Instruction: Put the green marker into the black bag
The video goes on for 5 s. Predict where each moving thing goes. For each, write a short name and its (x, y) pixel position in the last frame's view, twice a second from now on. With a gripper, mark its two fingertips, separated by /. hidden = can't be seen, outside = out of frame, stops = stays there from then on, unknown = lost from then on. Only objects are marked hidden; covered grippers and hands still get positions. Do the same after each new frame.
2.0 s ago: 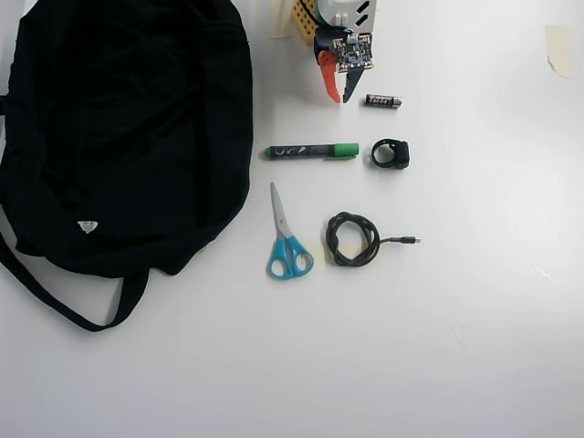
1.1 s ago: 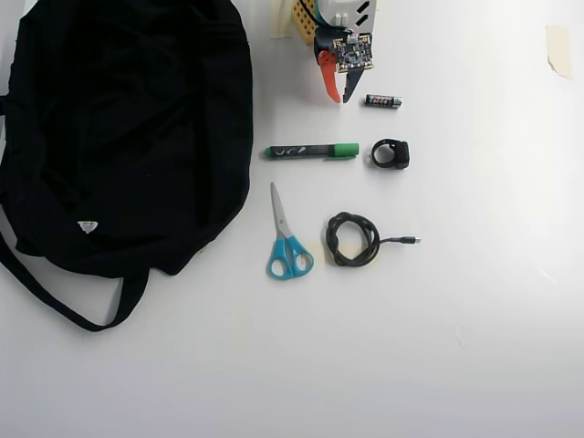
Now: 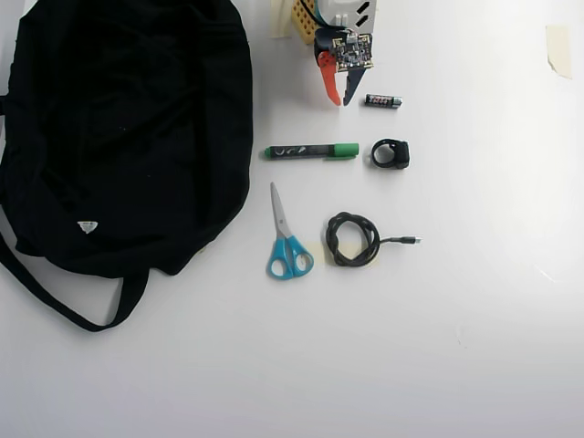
gripper: (350, 109)/(350, 109) (365, 144)/(365, 144) (385, 176)/(385, 176) (386, 222)/(386, 222) (389, 231)/(389, 231) (375, 208)/(375, 209) (358, 139)/(358, 139) (355, 118)/(355, 118) (354, 118)/(354, 118) (352, 113)/(352, 113) (351, 113)/(351, 113)

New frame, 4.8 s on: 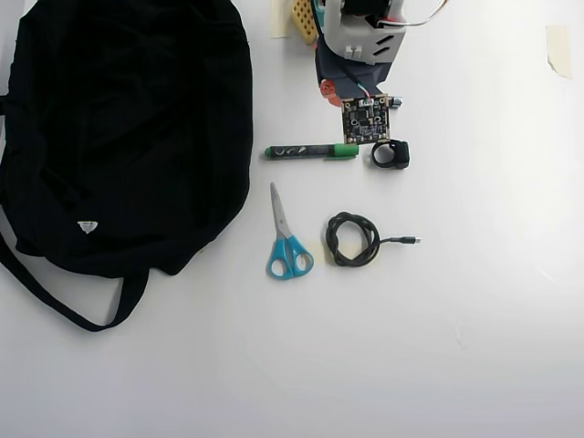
gripper: (351, 112)/(351, 112) (346, 125)/(346, 125) (344, 127)/(344, 127) (343, 133)/(343, 133) (341, 139)/(340, 143) (338, 140)/(332, 164) (336, 142)/(333, 168) (335, 142)/(333, 168) (330, 139)/(328, 166) (328, 140)/(325, 165) (325, 140)/(323, 154)

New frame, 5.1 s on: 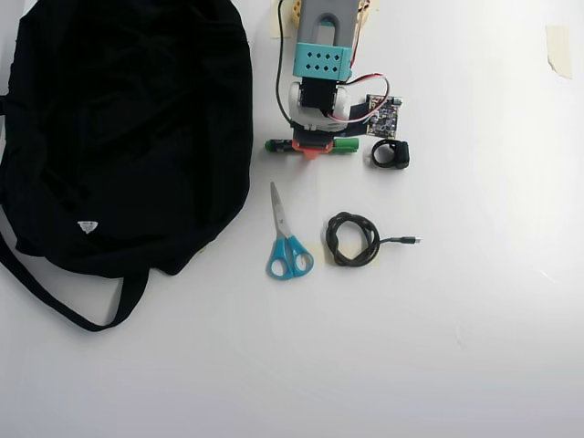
green marker: (312, 145) (311, 137) (311, 137) (311, 136) (311, 134) (313, 142) (303, 143) (260, 139) (184, 113) (127, 86) (125, 88)
gripper: (325, 140)/(323, 153) (325, 140)/(324, 145) (325, 141)/(325, 146) (324, 143)/(323, 148) (327, 137)/(325, 143) (329, 146)/(326, 151) (319, 153)/(313, 156) (297, 156)/(289, 157) (214, 149)/(208, 147) (147, 126)/(142, 122) (156, 135)/(126, 115)

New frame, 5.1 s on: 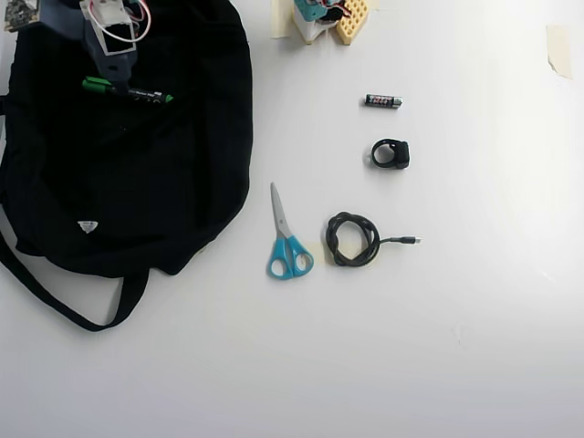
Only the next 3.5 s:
gripper: (157, 125)/(124, 104) (349, 122)/(349, 122) (373, 75)/(373, 76) (361, 82)/(361, 82) (352, 95)/(352, 95) (343, 101)/(343, 101) stops

